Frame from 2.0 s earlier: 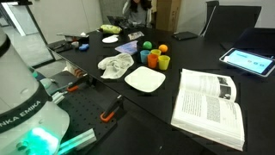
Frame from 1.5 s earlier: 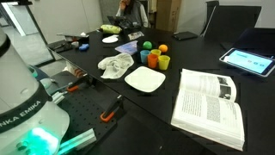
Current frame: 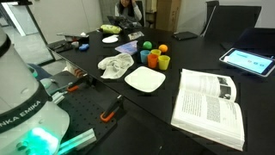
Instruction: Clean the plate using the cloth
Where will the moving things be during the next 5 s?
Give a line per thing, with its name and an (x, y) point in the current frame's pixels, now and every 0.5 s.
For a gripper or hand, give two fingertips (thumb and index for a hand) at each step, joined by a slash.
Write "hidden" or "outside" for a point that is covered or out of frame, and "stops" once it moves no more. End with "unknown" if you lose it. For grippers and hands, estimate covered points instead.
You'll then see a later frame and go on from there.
gray VR controller: (32, 71) (32, 66) (32, 61) (35, 59) (48, 65) (55, 68) (60, 69) (62, 70) (64, 70) (65, 69) (63, 68)
operator's hand: outside outside outside (36, 60)/(43, 62) (47, 67)/(55, 68) (53, 70)/(60, 71) (58, 71)/(63, 72) outside outside outside (62, 70)/(68, 70)
gripper: outside outside (130, 5)/(118, 2) (130, 18)/(119, 14) (129, 37)/(118, 33) (125, 51)/(114, 47) (121, 61)/(111, 57) (120, 64)/(109, 60) (118, 64)/(107, 60) (119, 68)/(108, 66) (117, 68)/(111, 66)

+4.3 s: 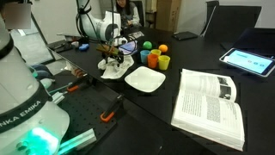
white cloth: (116, 66) (116, 67) (116, 66) (119, 62) (125, 61) (132, 64) (136, 71) (135, 80) (133, 81) (132, 76) (134, 73)
gray VR controller: (65, 70) (64, 69) (59, 66) (51, 63) hidden hidden hidden hidden hidden hidden hidden
operator's hand: outside (63, 70)/(69, 71) (58, 67)/(64, 68) (49, 65)/(57, 67) outside outside outside outside outside outside outside
gripper: (118, 66)/(107, 63) (119, 69)/(110, 67) (116, 66)/(113, 66) (118, 59)/(116, 59) (128, 51)/(126, 50) (135, 55)/(133, 55) (142, 67)/(140, 67) (139, 80)/(137, 79) (133, 79)/(130, 78) (131, 70)/(129, 69) (140, 74)/(138, 74)

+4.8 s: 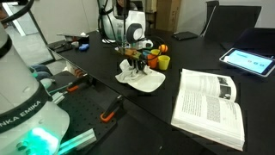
white cloth: (132, 72) (137, 73) (143, 74) (148, 76) (154, 78) (158, 80) (156, 79) (154, 79) (154, 83) (147, 83) (147, 84)
white square plate: (145, 79) (148, 80) (151, 81) (153, 82) (155, 83) (157, 84) stops
gripper: (137, 73)/(135, 72) (143, 74)/(141, 74) (149, 76)/(147, 75) (152, 76)/(150, 75) (161, 81)/(159, 81) (167, 85)/(165, 85) (158, 81)/(156, 80) (158, 83)/(156, 82) (159, 86)/(157, 85) (150, 84)/(148, 82) (152, 85)/(150, 84)

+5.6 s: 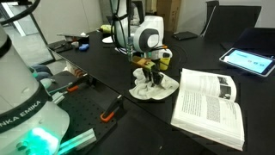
white cloth: (149, 86) (150, 87) (151, 87) (154, 77) (143, 62) (126, 49) (118, 54) (114, 62) (115, 64) (116, 66) (116, 68)
gray VR controller: hidden hidden hidden (40, 72) (28, 61) (35, 65) (42, 68) (48, 70) (52, 69) (51, 66) (48, 62)
operator's hand: outside outside outside (40, 72)/(46, 75) (30, 62)/(37, 63) (35, 66)/(42, 68) (41, 70)/(47, 72) (47, 73)/(52, 74) (50, 72)/(56, 73) (50, 68)/(57, 69) (46, 63)/(55, 65)
gripper: (153, 87)/(151, 85) (146, 82)/(143, 81) (155, 89)/(153, 87) (161, 76)/(159, 75) (145, 55)/(143, 54) (123, 38)/(121, 37) (116, 46)/(114, 45) (113, 56)/(111, 55) (114, 60)/(112, 59) (119, 61)/(113, 59) (121, 61)/(113, 58)

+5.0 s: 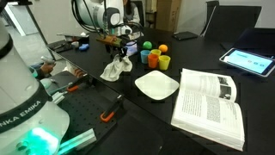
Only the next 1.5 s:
gray VR controller: (48, 62) (34, 52) (24, 52) (19, 52)
operator's hand: (46, 63)/(55, 65) (34, 55)/(44, 55) (26, 54)/(34, 54) (21, 54)/(27, 56)
gripper: (121, 61)/(113, 58) (122, 60)/(112, 57) (128, 51)/(116, 48) (140, 47)/(127, 46)

